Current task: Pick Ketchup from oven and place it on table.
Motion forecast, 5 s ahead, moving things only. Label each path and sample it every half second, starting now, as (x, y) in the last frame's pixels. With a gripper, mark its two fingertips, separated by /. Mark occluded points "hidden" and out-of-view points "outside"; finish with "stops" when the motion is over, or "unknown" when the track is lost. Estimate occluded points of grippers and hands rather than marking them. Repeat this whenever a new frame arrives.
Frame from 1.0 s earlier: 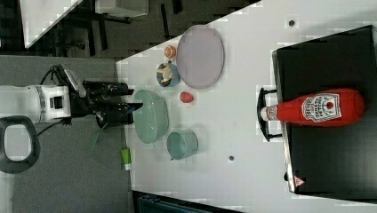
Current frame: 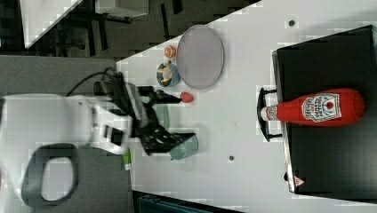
red ketchup bottle: (318, 109) (318, 109) (318, 109) (314, 108) (295, 107) (228, 90) (184, 83) (192, 96) (200, 109) (211, 117) (225, 120)
black robot gripper: (181, 100)/(196, 134) (256, 99)/(266, 140) (319, 99)/(324, 145) (331, 99)/(329, 143) (309, 99)/(306, 132) (243, 75)/(243, 110) (199, 65)/(203, 100) (202, 80)/(208, 108) (206, 96)/(213, 115) (210, 104)/(219, 120) (215, 104)/(225, 123)

